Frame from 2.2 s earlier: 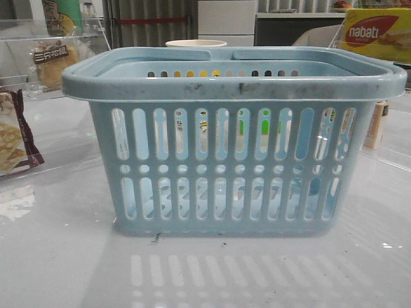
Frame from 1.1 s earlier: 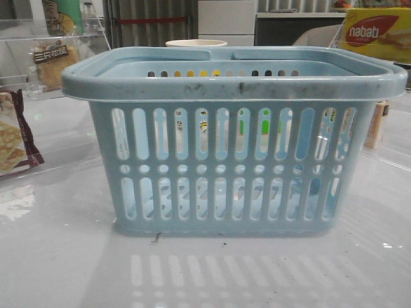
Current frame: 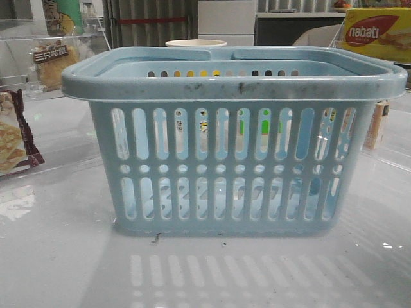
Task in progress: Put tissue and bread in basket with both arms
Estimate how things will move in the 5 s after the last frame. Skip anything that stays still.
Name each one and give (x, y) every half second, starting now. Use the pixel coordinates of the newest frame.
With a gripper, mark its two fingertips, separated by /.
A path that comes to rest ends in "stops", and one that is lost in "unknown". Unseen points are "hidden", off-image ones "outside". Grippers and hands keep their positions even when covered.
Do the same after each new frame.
black tissue pack: hidden hidden hidden hidden hidden hidden hidden hidden (258, 24) (244, 124) (257, 178)
right gripper: outside outside outside outside outside outside outside outside (252, 21)/(275, 22) (225, 65)/(266, 61) outside

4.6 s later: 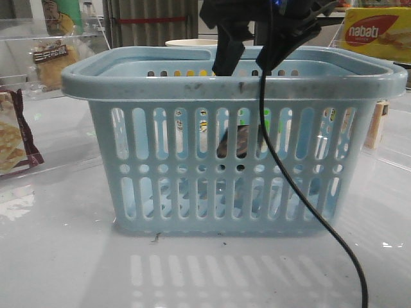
black tissue pack: (241, 144) (259, 184) stops
bread in clear wrapper: (55, 64) (55, 64) (55, 64) (55, 64) (55, 64) (55, 64) (55, 64) (54, 63) (51, 46) (49, 23) (205, 53)
left gripper: outside outside outside outside outside (15, 36)/(26, 40) (33, 44)/(48, 54) (42, 53)/(57, 54) (38, 41)/(52, 33) (31, 14)/(42, 8) (182, 46)/(191, 47)

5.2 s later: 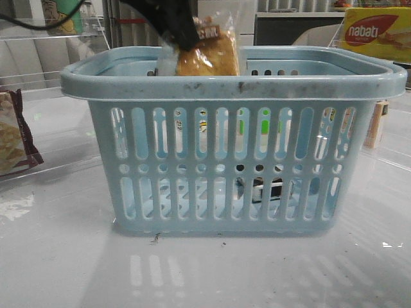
bread in clear wrapper: (205, 53) (180, 163) stops
left gripper: (182, 46)/(191, 47) (166, 24)/(205, 31) outside outside outside outside outside outside outside outside outside

